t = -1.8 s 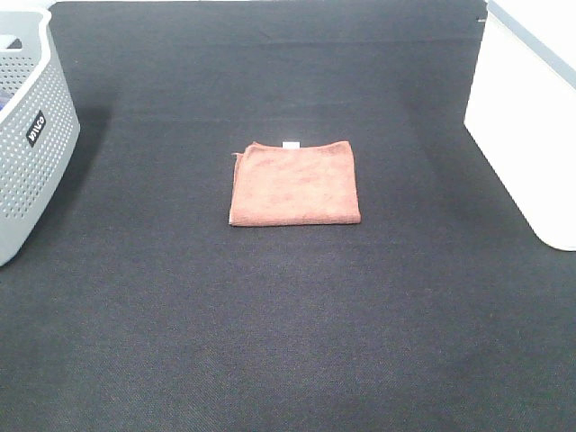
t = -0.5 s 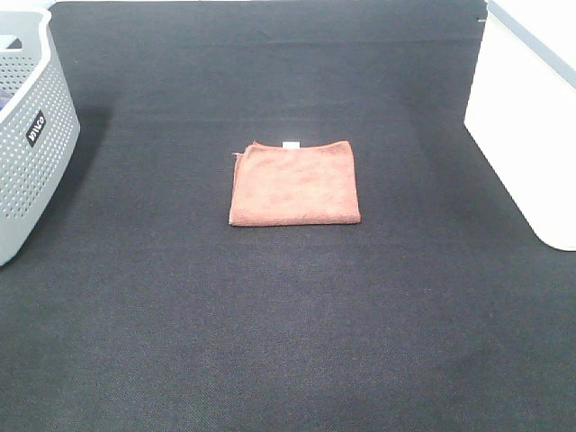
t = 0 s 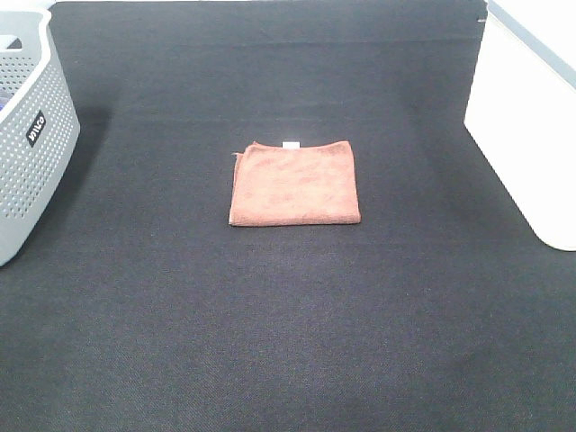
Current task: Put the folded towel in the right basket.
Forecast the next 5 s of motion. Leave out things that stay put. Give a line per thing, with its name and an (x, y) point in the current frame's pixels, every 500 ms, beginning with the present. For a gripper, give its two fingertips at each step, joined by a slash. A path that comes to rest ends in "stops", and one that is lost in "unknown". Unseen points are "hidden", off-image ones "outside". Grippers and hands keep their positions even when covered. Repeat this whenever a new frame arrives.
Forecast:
black robot gripper: outside outside outside outside outside outside outside outside (359, 89)/(418, 94) (329, 141)/(381, 149) (316, 168)/(363, 180)

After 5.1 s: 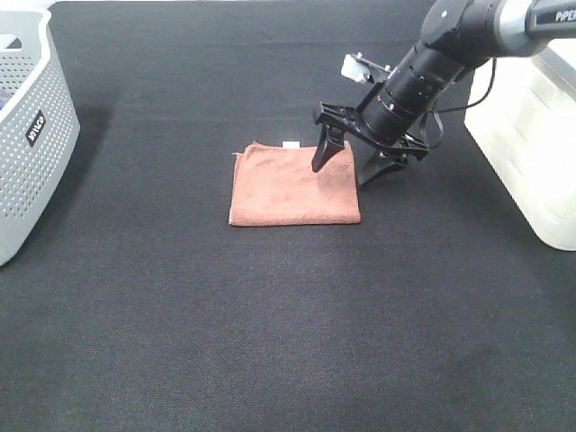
folded orange towel: (294, 185) (294, 185) (295, 179) (295, 172) (336, 89) (426, 24) (551, 4) (563, 39) hidden hidden hidden
black robot gripper: (315, 171)/(361, 184) (317, 184)/(360, 195) (319, 172)/(345, 177) (321, 158)/(329, 157) (341, 55)/(347, 54) outside outside outside outside outside outside

